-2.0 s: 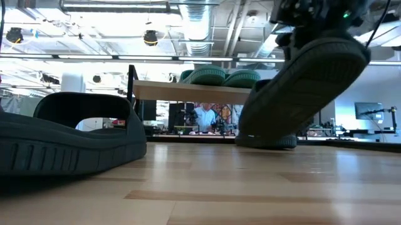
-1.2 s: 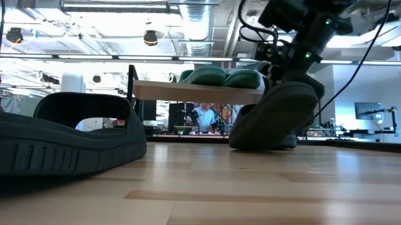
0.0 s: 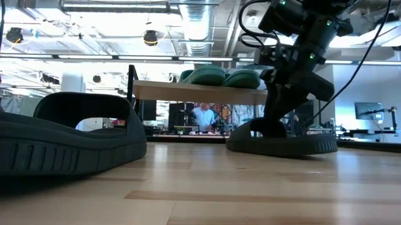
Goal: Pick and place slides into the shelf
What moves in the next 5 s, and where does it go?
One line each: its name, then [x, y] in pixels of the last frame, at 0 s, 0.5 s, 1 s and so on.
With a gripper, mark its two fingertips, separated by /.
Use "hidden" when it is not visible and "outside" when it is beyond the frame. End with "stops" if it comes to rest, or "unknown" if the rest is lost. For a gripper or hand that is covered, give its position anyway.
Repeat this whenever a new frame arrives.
black slide sandal: [280, 140] [280, 140] [280, 140] [280, 140] [280, 140] [274, 140] [274, 140] [271, 140] [267, 140] [259, 139] [245, 138]
robot's right gripper: [268, 122]/[264, 119] [268, 115]/[264, 112] [297, 111]/[289, 111] [325, 115]/[315, 115] [324, 135]/[318, 134] [311, 134]/[306, 133] [287, 130]/[284, 130] [300, 139]/[296, 138] [293, 149]/[290, 147] [273, 145]/[272, 143] [251, 134]/[251, 132]

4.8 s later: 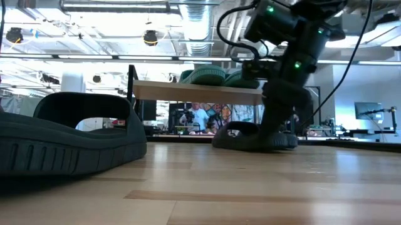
black slide sandal: [249, 138] [239, 137] stops
robot's right gripper: [259, 138]/[259, 136] [245, 131]/[246, 131] [241, 129]/[242, 128] [224, 124]/[224, 124] [216, 118]/[217, 118] [217, 131]/[217, 131] [216, 140]/[216, 140] [224, 139]/[224, 139] [221, 138]/[221, 138] [209, 124]/[209, 124] [243, 72]/[243, 72]

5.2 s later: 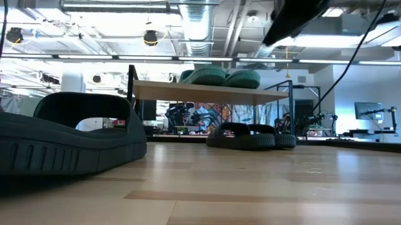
black slide sandal: [69, 137] [69, 137] [69, 137] [69, 137] [69, 137] [69, 137] [69, 137] [69, 137] [69, 137] [71, 134] [93, 123]
robot's left gripper: outside outside outside outside outside outside [107, 65]/[90, 62] [113, 75]/[97, 74] [107, 92]/[90, 94] [103, 102]/[90, 106] [111, 99]/[111, 100]
robot's right gripper: [265, 46]/[265, 46] [287, 9]/[287, 9] outside outside/[192, 16] [151, 0]/[154, 18] [260, 14]/[255, 22] outside outside outside stops

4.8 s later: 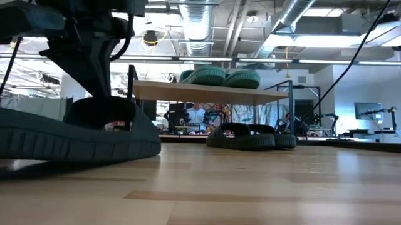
black slide sandal: [75, 133] [119, 109] [163, 100] [172, 126] [172, 134] [172, 135] [175, 130] [193, 122] [207, 117] [205, 129] [206, 134]
robot's left gripper: [106, 100]/[106, 101] [134, 92]/[134, 92] [172, 90]/[172, 90] [184, 106]/[184, 106] [184, 105]/[184, 108] [185, 105]/[182, 110] [186, 109]/[186, 109] [192, 101]/[192, 101] [194, 102]/[194, 102] [198, 118]/[198, 118] [204, 119]/[204, 119]

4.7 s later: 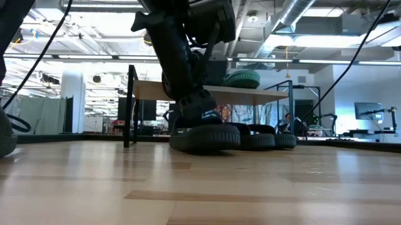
black slide sandal: [204, 134] [207, 134] [210, 133] [213, 133] [212, 131] [213, 133] [214, 134] stops
robot's left gripper: [198, 123]/[198, 123] [204, 119]/[204, 119] [205, 117]/[205, 117] [211, 114]/[211, 114] [210, 114]/[210, 114] [205, 115]/[207, 121] [215, 104]/[219, 111] [253, 84]/[259, 87] [243, 116]/[246, 121] [241, 122]/[245, 127] [240, 124]/[244, 129]

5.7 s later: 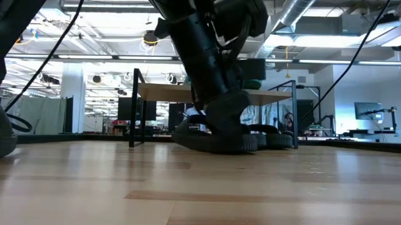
black slide sandal: [214, 136] [214, 136] [210, 136] [204, 136] [201, 136] [204, 135] [209, 135] stops
robot's left gripper: [237, 140]/[241, 146] [232, 146]/[232, 147] [220, 148]/[220, 148] [200, 149]/[200, 149] [199, 148]/[199, 148] [210, 145]/[210, 145] [225, 143]/[225, 143] [222, 141]/[222, 141] [220, 140]/[220, 140] [217, 140]/[216, 144] [216, 139]/[216, 148]

